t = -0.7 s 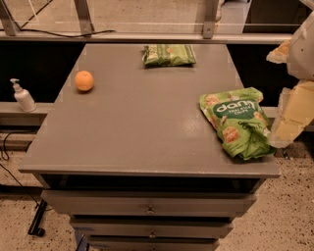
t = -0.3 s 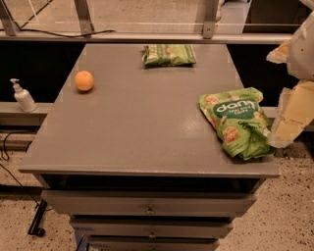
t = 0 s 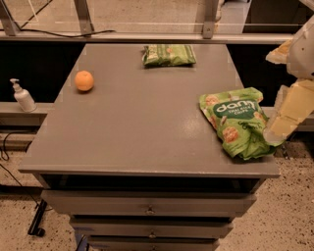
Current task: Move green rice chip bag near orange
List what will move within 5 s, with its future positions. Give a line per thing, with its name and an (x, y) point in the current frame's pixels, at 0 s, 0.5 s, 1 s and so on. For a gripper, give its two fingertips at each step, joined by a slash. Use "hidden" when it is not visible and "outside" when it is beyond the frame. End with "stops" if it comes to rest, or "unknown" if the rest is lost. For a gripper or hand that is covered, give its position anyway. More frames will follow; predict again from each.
green dang rice chip bag: (240, 123) (240, 123) (241, 123) (241, 122) (241, 118) (237, 105) (224, 100) (201, 95) (179, 89) (171, 75) (155, 61)
robot gripper: (270, 140)/(267, 58) (253, 135)/(258, 68) (245, 137)/(253, 82) (242, 138)/(250, 95) (240, 129)/(248, 99) (238, 111)/(241, 98) (228, 104)/(230, 93) (207, 100)/(209, 88) (187, 95)/(187, 82) (177, 79)/(179, 68) (158, 64)/(161, 55)

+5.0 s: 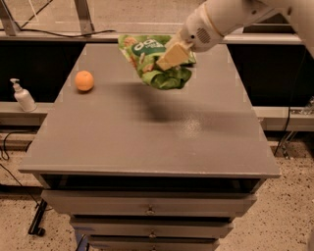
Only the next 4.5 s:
green dang rice chip bag: (155, 61) (141, 63) (132, 65) (125, 68) (121, 71) (118, 73) (117, 74) (114, 76) stops
robot gripper: (158, 64)/(161, 55) (143, 65)/(145, 57) (132, 67)/(134, 59) (124, 69)/(127, 61) (119, 73)/(123, 64) (116, 76)/(120, 67) (114, 77)/(119, 67) (109, 81)/(119, 61) (103, 84)/(119, 52) (107, 83)/(128, 48)

